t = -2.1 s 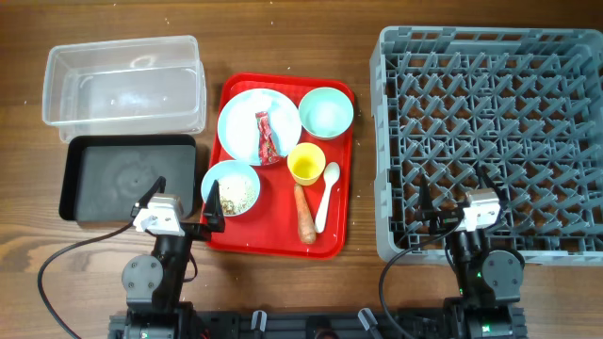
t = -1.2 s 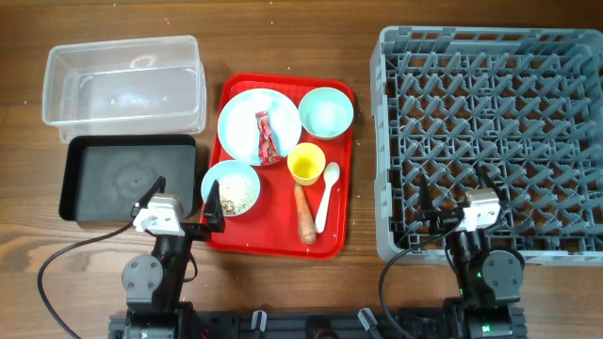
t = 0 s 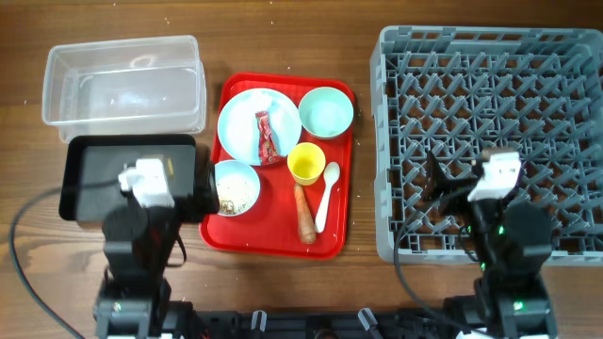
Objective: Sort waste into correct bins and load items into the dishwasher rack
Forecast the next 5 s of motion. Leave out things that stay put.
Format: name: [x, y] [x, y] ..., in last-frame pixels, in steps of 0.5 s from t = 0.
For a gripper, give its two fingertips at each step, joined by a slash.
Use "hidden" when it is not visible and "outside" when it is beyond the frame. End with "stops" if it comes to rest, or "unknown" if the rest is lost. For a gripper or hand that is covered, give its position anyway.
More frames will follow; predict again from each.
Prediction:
crumpled white napkin: [260, 100] [260, 100] [260, 100] hidden hidden hidden [243, 72] hidden [139, 105] stops
red wrapper: [267, 138] [267, 138] [267, 138] [267, 138] [267, 138] [266, 138] [264, 138] [264, 138] [264, 138] [263, 138] [243, 130]
robot's left gripper: [160, 163]/[211, 163] [170, 149]/[219, 142] [207, 84]/[252, 83] [242, 90]/[277, 90] [249, 102]/[276, 102] [262, 103]/[262, 103] [232, 68]/[233, 68] [158, 77]/[183, 70] [220, 99]/[245, 97] [250, 144]/[274, 143] [258, 132]/[258, 132]

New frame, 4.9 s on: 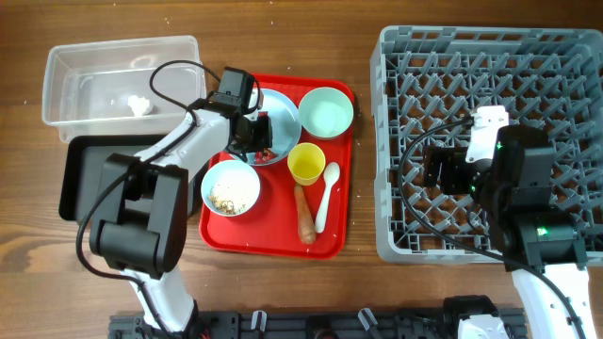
red wrapper: [263, 137] [189, 111] hidden [158, 94] stops
yellow cup: [306, 163] [306, 163] [306, 163] [306, 163] [306, 163] [305, 151] [306, 97] [335, 116] [348, 118] [356, 115] [365, 113]
robot's left gripper: [265, 142]/[265, 142] [165, 75]/[170, 73] [153, 78]/[178, 66] [252, 144]/[282, 140] [285, 163]/[294, 164] [291, 150]/[291, 150] [293, 102]/[293, 102] [328, 124]/[328, 124] [341, 128]/[341, 128] [342, 132]/[345, 127] [286, 150]/[311, 131]
robot's right gripper: [425, 148]/[477, 145] [425, 149]/[477, 146] [425, 149]/[477, 145] [425, 148]/[477, 145] [425, 149]/[477, 146] [431, 140]/[484, 141] [361, 131]/[387, 100] [356, 146]/[367, 107] [357, 146]/[364, 113] [358, 142]/[363, 117] [368, 128]/[386, 117]

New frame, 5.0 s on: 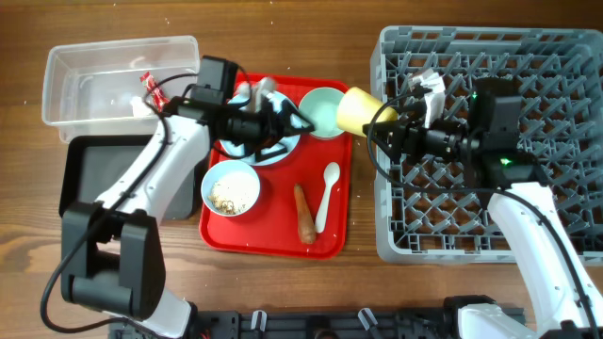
yellow cup: [365, 113] [485, 114] [549, 178] [548, 187] [548, 184] [547, 184] [547, 187] [548, 187] [550, 186] stops
robot's left gripper: [286, 150]/[311, 131] [202, 176]/[241, 157] [199, 174]/[239, 156] [199, 174]/[239, 156] [199, 174]/[239, 156] [199, 174]/[239, 156] [199, 174]/[239, 156] [199, 174]/[239, 156] [197, 174]/[239, 155] [164, 169]/[208, 145] [163, 169]/[207, 145]
robot's right gripper: [368, 128]/[386, 117] [506, 113]/[536, 127] [545, 170]/[569, 193] [537, 168]/[575, 205] [533, 166]/[562, 196] [540, 166]/[545, 171] [551, 171]/[556, 176] [546, 172]/[553, 179] [445, 96]/[464, 100] [338, 90]/[364, 88] [338, 108]/[357, 107]

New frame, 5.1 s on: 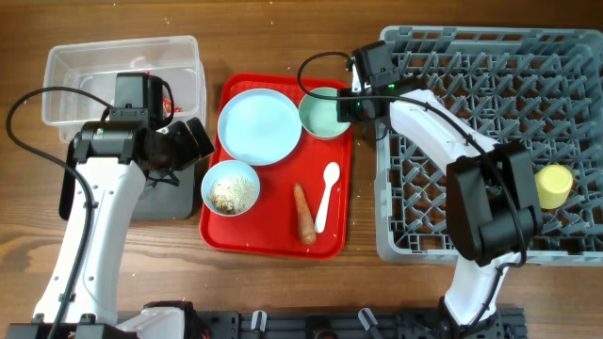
mint green bowl: [326, 113] [316, 115] [324, 114] [437, 101] [586, 84] [536, 76] [472, 69] [474, 61] [477, 63] [478, 59] hidden
robot's right gripper: [339, 108]/[356, 107] [337, 113]/[341, 113] [347, 116]/[347, 116] [482, 51]/[483, 51] [593, 90]/[593, 90] [540, 97]/[541, 97] [515, 122]/[516, 122] [496, 54]/[522, 66] [497, 57]/[516, 68] [529, 66]/[530, 66] outside

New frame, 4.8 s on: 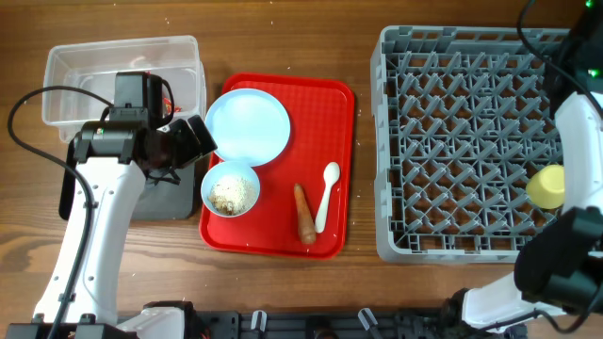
mint green bowl: hidden [597, 102] [550, 93] hidden hidden hidden [520, 90] stops
light blue bowl: [231, 188] [231, 188] [231, 188] [231, 188] [231, 188] [231, 188] [233, 188] [225, 184] [195, 171] [172, 162] [149, 153]
rice and food scraps: [233, 194] [233, 194] [233, 194] [233, 194] [233, 194] [233, 194] [235, 194] [227, 189] [196, 181] [171, 184] [146, 187]
robot's left gripper: [166, 167]/[209, 142] [166, 167]/[209, 142] [166, 167]/[209, 142] [166, 166]/[209, 142] [170, 162]/[213, 138] [220, 174]/[265, 161] [261, 188]/[276, 185] [259, 188]/[259, 188] [207, 154]/[207, 154] [154, 155]/[154, 155] [148, 149]/[148, 149]
robot's right gripper: outside outside [535, 92]/[545, 91] [494, 92]/[528, 92] [378, 87]/[412, 81] [343, 110]/[376, 104] [348, 111]/[382, 107] [355, 116]/[390, 111] [358, 118]/[394, 114] stops

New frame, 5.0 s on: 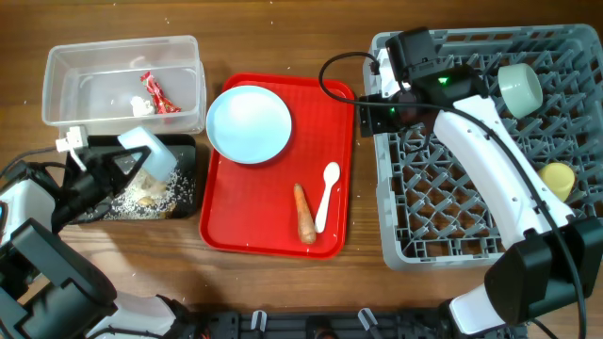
light blue bowl: [149, 153] [147, 149] [144, 145] [175, 142] [242, 156] [271, 168] [270, 172] [269, 175] [269, 175] [324, 151] [416, 110]
light blue plate: [249, 124] [249, 124] [249, 124] [249, 124] [249, 121] [248, 118] [247, 115] stops
robot's left gripper: [148, 149]/[148, 149] [148, 148]/[148, 148] [147, 148]/[147, 148] [169, 144]/[169, 144] [266, 150]/[266, 150] [300, 168]/[304, 169] [269, 167]/[287, 167] [154, 190]/[184, 171] [137, 197]/[166, 173] stops
robot's right gripper: [360, 121]/[394, 117] [361, 126]/[396, 121] [364, 129]/[399, 125] [365, 130]/[400, 126] [365, 130]/[400, 126] [365, 130]/[400, 126] [350, 132]/[389, 126] [293, 152]/[323, 139] [289, 170]/[299, 166] [311, 145]/[312, 145] [526, 45]/[526, 45]

